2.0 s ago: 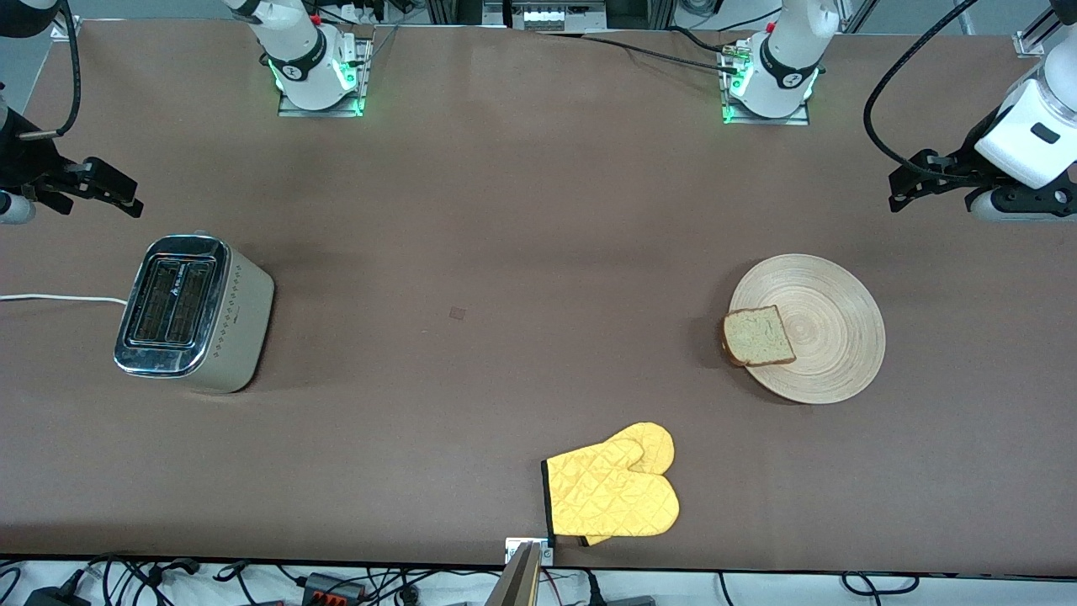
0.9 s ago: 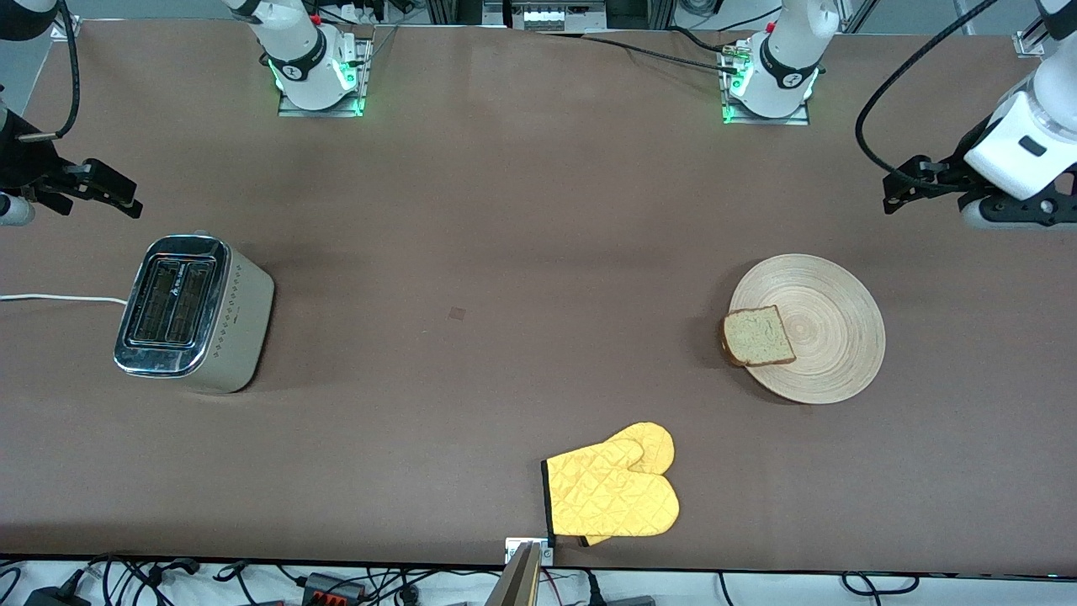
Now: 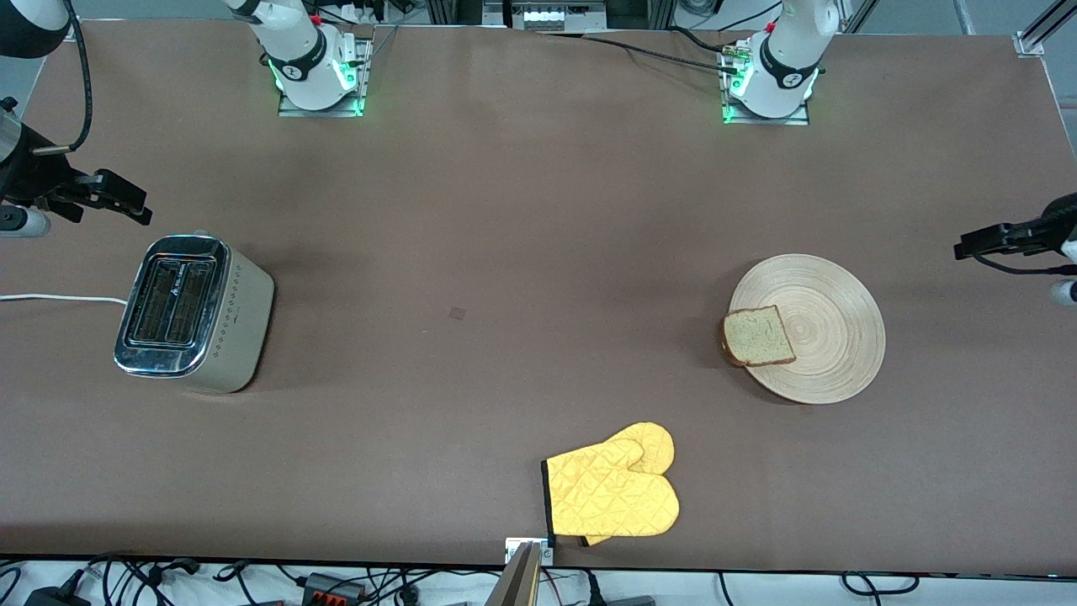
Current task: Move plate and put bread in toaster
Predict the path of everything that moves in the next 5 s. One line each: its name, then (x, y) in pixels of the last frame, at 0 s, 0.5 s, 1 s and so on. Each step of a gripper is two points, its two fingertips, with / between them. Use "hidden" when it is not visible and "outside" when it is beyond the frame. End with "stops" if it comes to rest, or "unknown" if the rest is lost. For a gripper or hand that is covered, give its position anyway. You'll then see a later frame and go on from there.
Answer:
round wooden plate: (806, 328) (806, 328) (806, 328) (806, 328) (806, 328) (806, 328) (806, 325) (802, 311) (782, 301) (723, 300) (634, 302)
slice of bread: (757, 337) (757, 337) (757, 337) (757, 337) (757, 337) (755, 334) (752, 326) (749, 311) (730, 295) (670, 287) (579, 286)
robot's left gripper: (957, 252)/(1019, 249) (970, 270)/(1002, 271) (936, 302)/(942, 308) (894, 315)/(898, 321) (876, 322)/(878, 327) (865, 321)/(866, 326) (860, 323)/(860, 324) (857, 312)/(857, 314) (839, 307)/(838, 308) (782, 312)/(781, 314) (687, 318)/(687, 320)

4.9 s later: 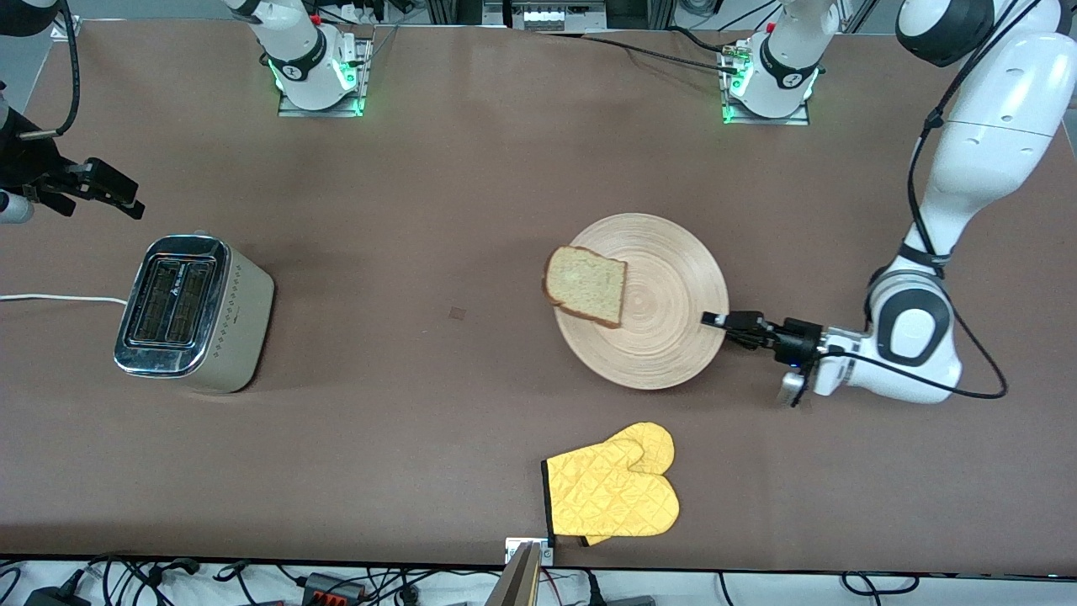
round wooden plate: (641, 301) (607, 302) (572, 304) (540, 305) stops
slice of bread: (586, 284) (553, 290) (520, 296) (490, 301) (492, 302) (493, 303) (493, 303) (493, 303) (493, 303) (496, 305) (410, 311)
robot's left gripper: (704, 317)/(704, 319) (634, 319)/(634, 320) (604, 309)/(606, 310) (598, 308)/(600, 309) (600, 309)/(608, 316) (664, 307)/(677, 330) (747, 310)/(763, 342) (828, 313)/(858, 344) (883, 319)/(920, 345) (903, 325)/(944, 349) (882, 334)/(930, 343)
robot's right gripper: (75, 211)/(138, 214) (139, 237)/(198, 235) (215, 263)/(267, 257) (268, 273)/(314, 268) (307, 279)/(350, 273) (365, 284)/(405, 278) (413, 296)/(450, 294) (434, 298)/(467, 299) (451, 303)/(473, 303) (463, 305)/(469, 305) (409, 308)/(413, 307)

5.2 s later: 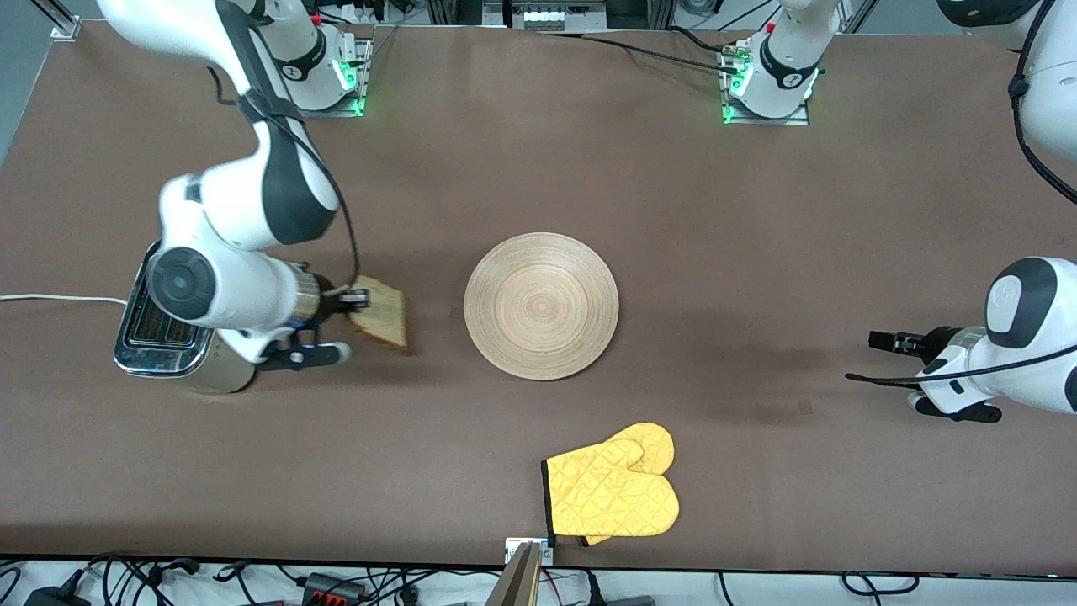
slice of bread: (377, 313) (226, 283) (155, 268) (162, 281) (165, 281) (172, 283) (172, 280) (171, 276) (166, 272) (164, 271) (165, 281)
robot's left gripper: (874, 336)/(922, 342) (843, 324)/(899, 325) (830, 316)/(888, 316) (869, 277)/(931, 273) (935, 219)/(1003, 217) (952, 189)/(1023, 191) (933, 192)/(1008, 196) (933, 193)/(1008, 197) (930, 194)/(1005, 198) (916, 203)/(990, 209) (903, 229)/(974, 235)
robot's right gripper: (352, 306)/(357, 306) (195, 272)/(201, 273) (121, 256)/(128, 258) (134, 271)/(141, 273) (143, 272)/(150, 274) (144, 271)/(151, 273) (140, 269)/(147, 270) (137, 264)/(144, 265) (128, 262)/(135, 263) (131, 262)/(138, 264) (133, 281)/(139, 283)

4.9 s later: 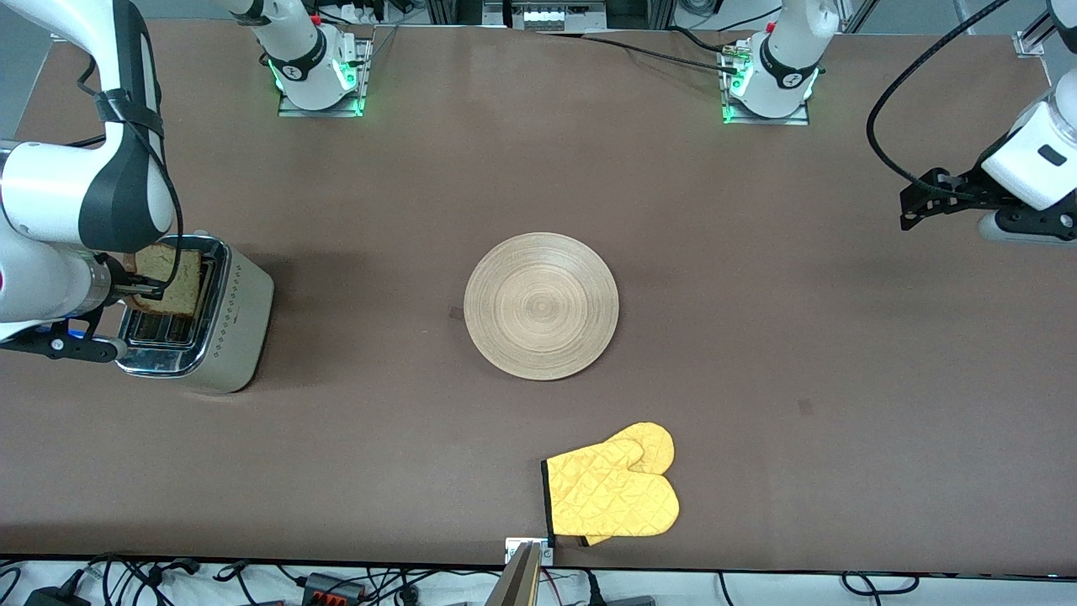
slice of bread: (165, 279) (167, 285) (170, 290) (170, 297) (180, 304) stops
robot's left gripper: (906, 224)/(976, 230) (902, 236)/(972, 241) (913, 239)/(985, 244) (920, 241)/(995, 246) stops
robot's right gripper: (134, 280)/(140, 281) (127, 286)/(133, 287) (135, 278)/(141, 279) (144, 290)/(150, 291) (143, 293)/(167, 297) (114, 290)/(175, 300) (93, 283)/(155, 294) (70, 282)/(132, 292) (45, 271)/(108, 278) (69, 217)/(130, 222) (69, 218)/(131, 222)

